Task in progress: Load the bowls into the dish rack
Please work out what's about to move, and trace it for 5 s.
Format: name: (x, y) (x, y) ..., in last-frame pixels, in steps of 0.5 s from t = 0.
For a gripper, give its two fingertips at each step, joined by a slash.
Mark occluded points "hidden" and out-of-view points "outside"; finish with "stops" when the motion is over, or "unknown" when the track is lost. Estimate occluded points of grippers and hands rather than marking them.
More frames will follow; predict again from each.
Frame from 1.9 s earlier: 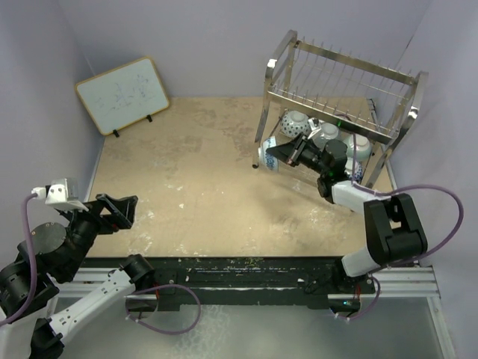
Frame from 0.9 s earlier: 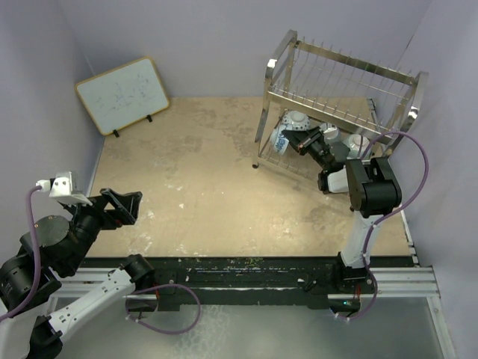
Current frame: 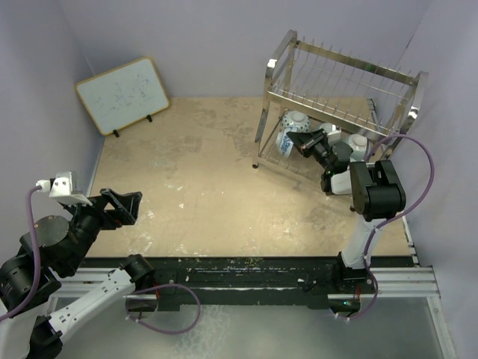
blue floral bowl: (284, 142) (288, 150) (289, 151) (289, 149) (288, 141) (282, 143) (283, 147) (288, 149) (281, 146) stops
robot's right gripper: (289, 133)/(289, 133) (295, 139)/(295, 139) (299, 141)/(299, 141) (295, 138)/(295, 139) (296, 129)/(296, 129) (286, 134)/(286, 134) (291, 138)/(290, 138) (297, 138)/(297, 142) (306, 137)/(306, 143) (294, 124)/(300, 131) (280, 134)/(286, 141)

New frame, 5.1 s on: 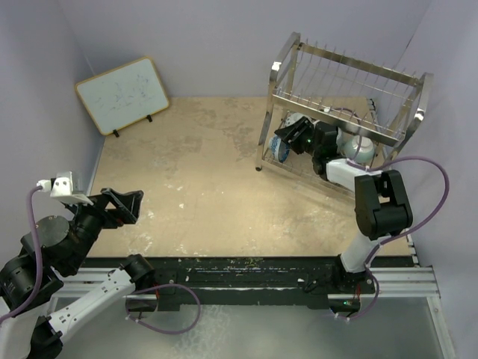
blue floral bowl: (280, 147) (279, 147) (281, 137) (282, 126) (285, 139) (287, 142) (288, 138) (289, 139) (292, 144) (294, 150) (296, 151)
robot's right gripper: (277, 132)/(283, 139) (275, 137)/(275, 137) (276, 137)/(276, 137) (283, 120)/(283, 120) (284, 135)/(284, 135) (291, 135)/(291, 135) (290, 131)/(290, 131) (295, 133)/(295, 133) (299, 142)/(298, 146) (300, 143)/(301, 156) (302, 142)/(302, 156)

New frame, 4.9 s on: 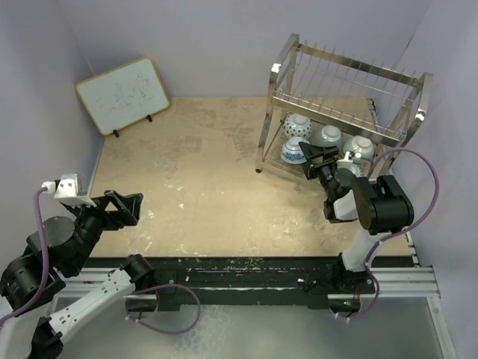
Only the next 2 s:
blue floral bowl: (296, 150) (299, 155) (303, 157) stops
robot's left gripper: (111, 194)/(140, 192) (108, 195)/(137, 194) (107, 197)/(136, 195) (111, 197)/(140, 196) (121, 194)/(150, 193)
robot's right gripper: (302, 142)/(302, 156) (308, 137)/(311, 154) (308, 148)/(315, 167) (313, 149)/(325, 167) (278, 165)/(297, 175)

